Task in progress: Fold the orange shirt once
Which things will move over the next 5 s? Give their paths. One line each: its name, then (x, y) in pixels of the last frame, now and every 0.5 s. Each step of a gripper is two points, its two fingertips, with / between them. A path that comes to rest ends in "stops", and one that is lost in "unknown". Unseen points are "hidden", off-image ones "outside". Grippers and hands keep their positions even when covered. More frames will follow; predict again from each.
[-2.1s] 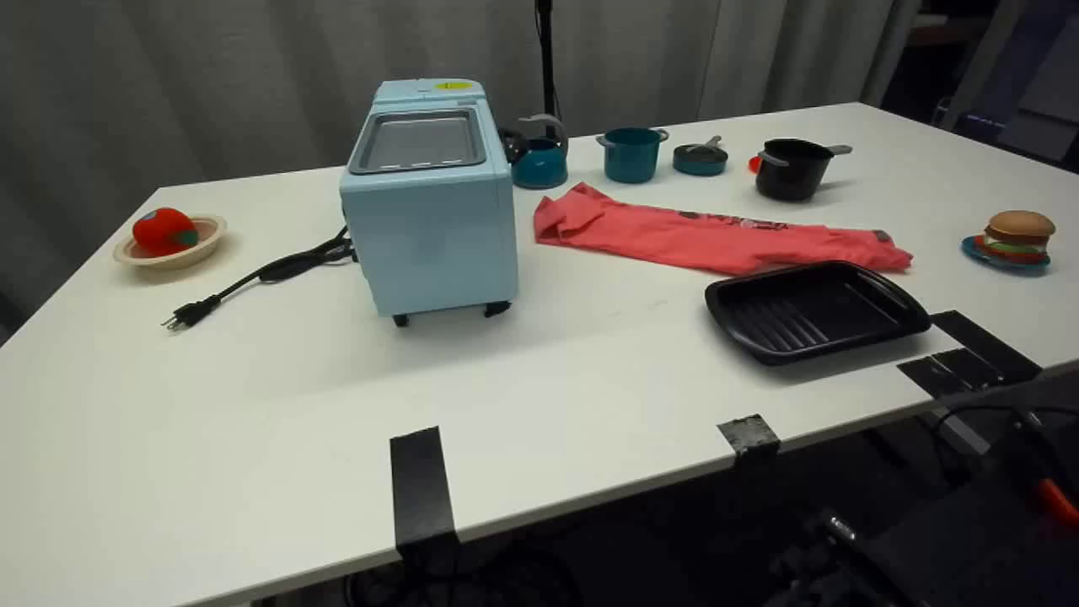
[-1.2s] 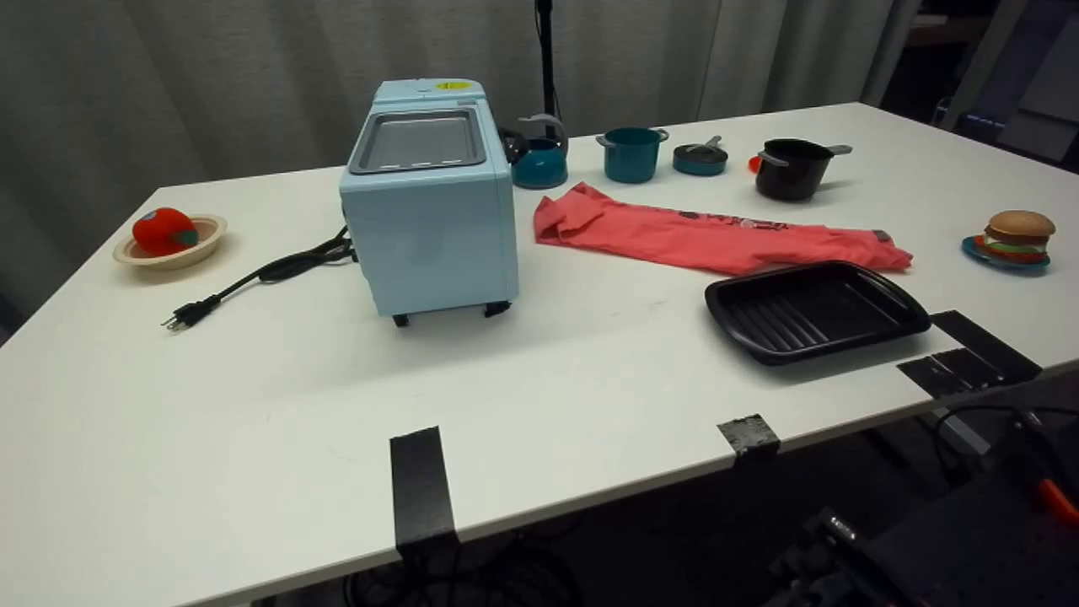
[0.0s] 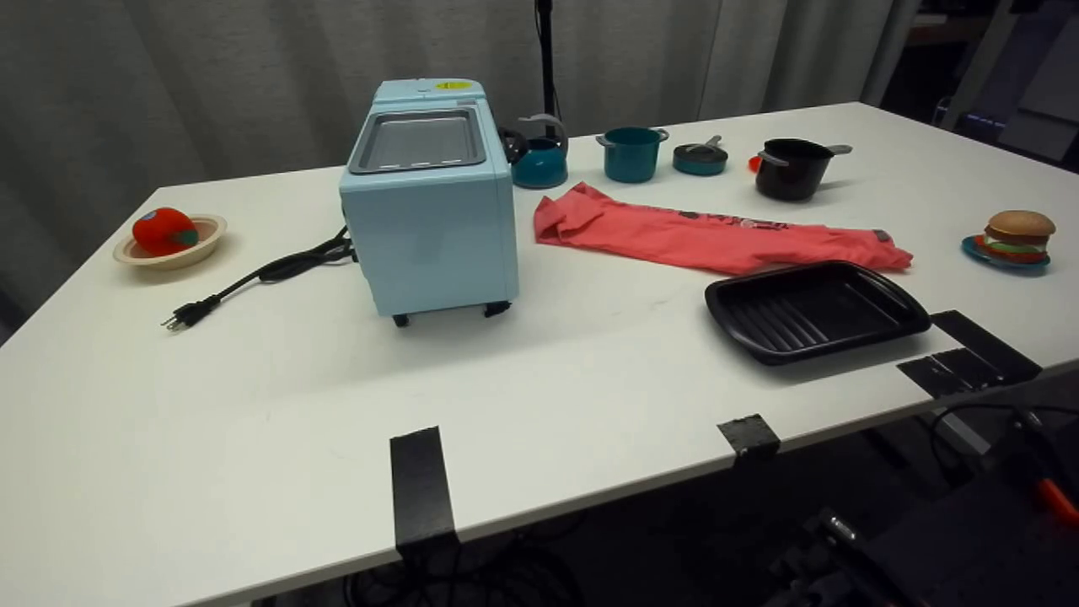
orange shirt: (715, 236) (715, 236) (715, 236) (715, 236) (715, 236) (715, 236) (715, 236) (715, 236) (718, 236) (728, 235) (739, 234)
gripper: (1025, 13)/(960, 9) (960, 57)/(901, 50) (957, 58)/(898, 50) (969, 88)/(908, 81) (975, 149)/(911, 144) (946, 185)/(884, 183) (917, 210)/(859, 210) (905, 233)/(849, 233) (889, 247)/(846, 248) (873, 245)/(861, 245) (879, 222)/(875, 223)

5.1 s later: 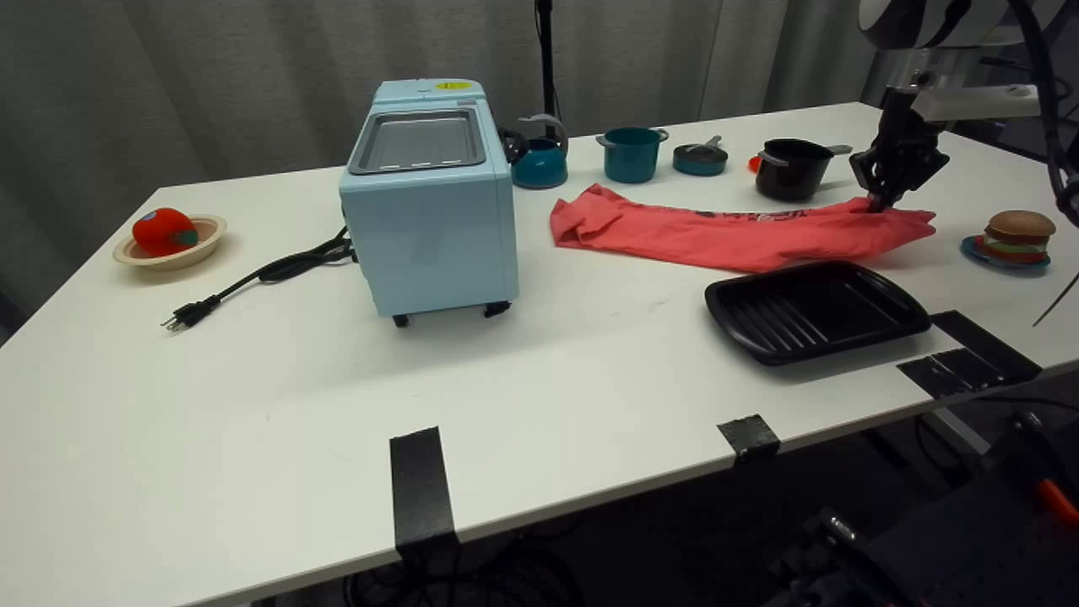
orange shirt: (740, 234) (744, 228) (756, 225) (792, 223) (826, 221) (797, 218) (766, 215) (725, 215) (702, 220) stops
gripper: (882, 217)/(877, 217) (871, 167)/(867, 168) (875, 163)/(870, 163) (943, 173)/(938, 173) (982, 160)/(976, 159) (910, 124)/(905, 124) (805, 116)/(801, 116) (723, 116)/(719, 116) (707, 116)/(676, 112) (723, 109)/(668, 103) (755, 116)/(698, 110)

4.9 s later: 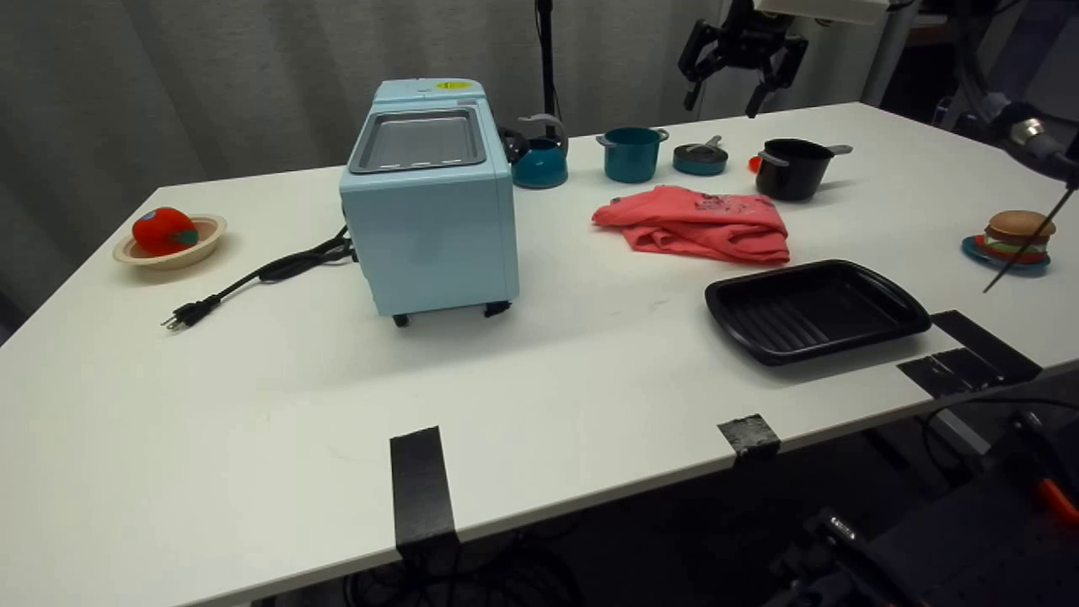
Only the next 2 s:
gripper: (749, 115)/(691, 110) (815, 108)/(756, 104) (878, 79)/(819, 78) stops

